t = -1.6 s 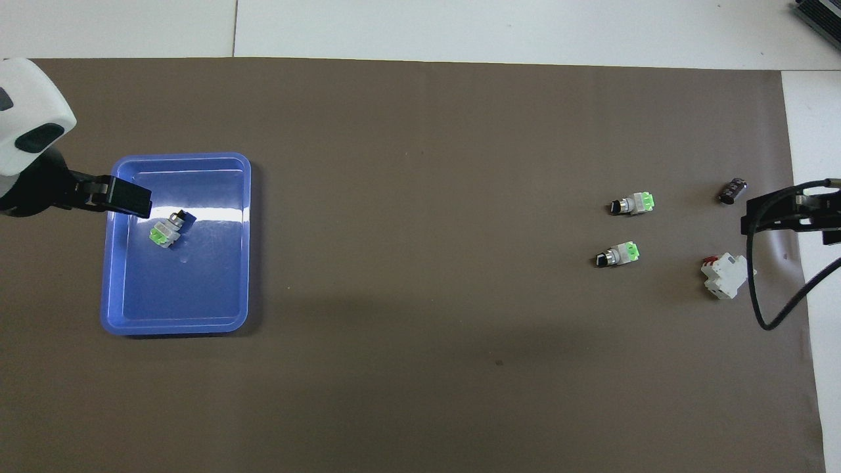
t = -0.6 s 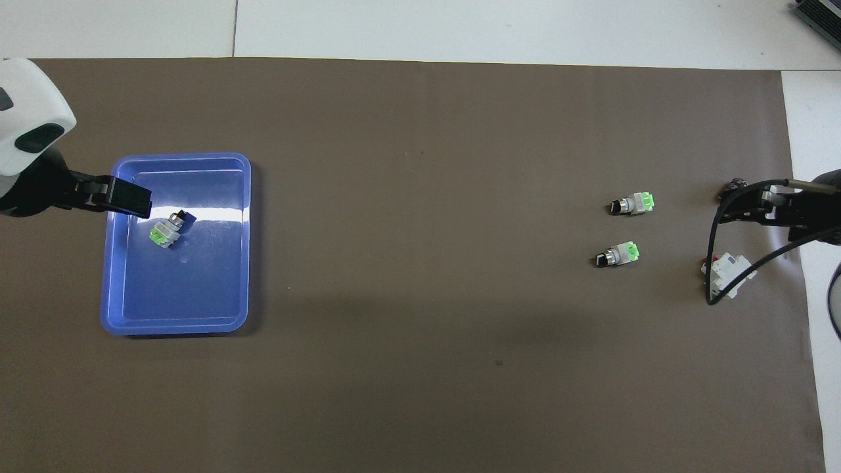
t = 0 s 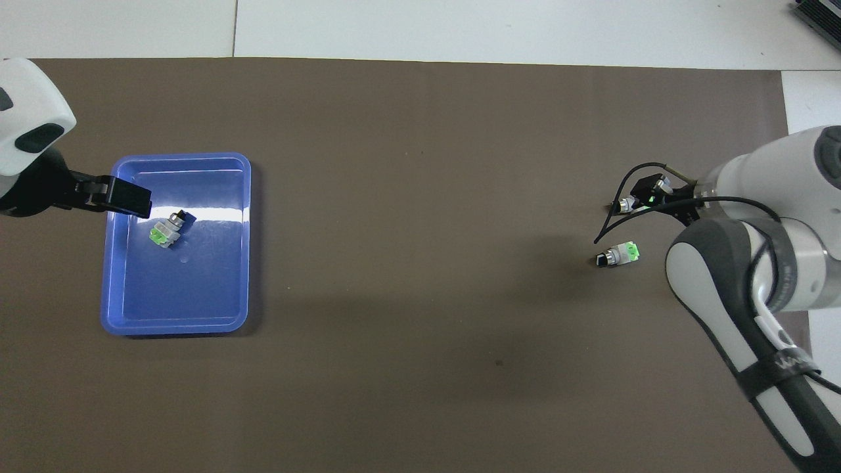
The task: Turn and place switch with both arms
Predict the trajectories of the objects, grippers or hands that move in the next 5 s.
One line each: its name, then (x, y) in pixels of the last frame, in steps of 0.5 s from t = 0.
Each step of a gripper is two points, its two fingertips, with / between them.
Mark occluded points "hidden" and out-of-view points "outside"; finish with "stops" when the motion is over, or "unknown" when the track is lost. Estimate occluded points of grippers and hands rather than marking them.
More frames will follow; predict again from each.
green and white switch with black knob: (618, 255) (618, 255) (618, 255) (618, 255) (618, 255) (620, 259) (592, 230) (502, 205) (422, 206) (364, 223) (359, 225)
robot's left gripper: (143, 209)/(69, 201) (143, 209)/(69, 201) (143, 209)/(69, 201) (143, 209)/(69, 201) (143, 209)/(69, 201) (143, 209)/(69, 201) (144, 209)/(71, 201) (172, 205)/(103, 197) (238, 213)/(189, 214) (287, 225)/(251, 227) (320, 238)/(294, 230)
robot's right gripper: (681, 235)/(637, 204) (649, 265)/(612, 232) (645, 274)/(614, 239) (640, 273)/(610, 238) (633, 272)/(606, 240) (622, 264)/(608, 248) (590, 244)/(579, 222) (486, 222)/(481, 192) (366, 237)/(364, 204) (352, 242)/(350, 209) (352, 242)/(350, 209)

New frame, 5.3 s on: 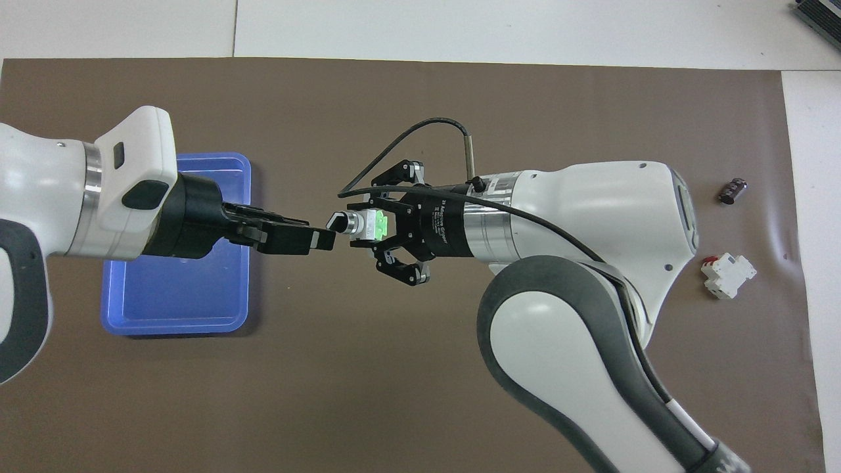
robot's left gripper: (335, 240)/(311, 230) (347, 236)/(328, 226) (344, 233)/(331, 226) (340, 230)/(335, 227) (340, 230)/(336, 227) (344, 228)/(338, 229) (348, 230)/(343, 233) (348, 229)/(344, 235) (343, 226)/(341, 234) (341, 225)/(340, 233) (331, 226)/(330, 234)

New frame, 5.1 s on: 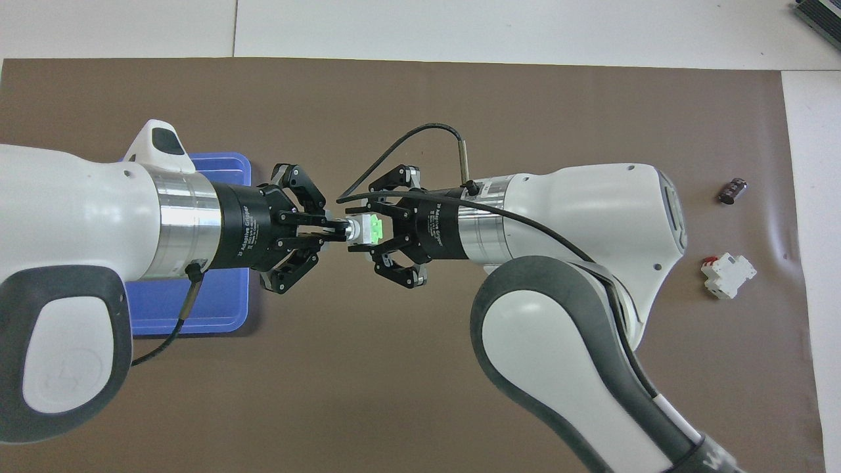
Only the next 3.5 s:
green and white switch with black knob: (355, 230) (309, 227) (203, 236) (189, 261) (222, 265) stops
robot's left gripper: (329, 226)/(328, 234) (281, 223)/(279, 229) (187, 236)/(183, 239) (173, 262)/(167, 263) (170, 224)/(121, 228) (128, 228)/(59, 222) (120, 204)/(48, 197) (122, 189)/(48, 180)
robot's right gripper: (355, 254)/(350, 199) (437, 236)/(411, 176) (590, 199)/(538, 174) (697, 206)/(633, 191) outside/(768, 201) (839, 216)/(762, 207) (827, 230)/(751, 222) (819, 238)/(742, 233)

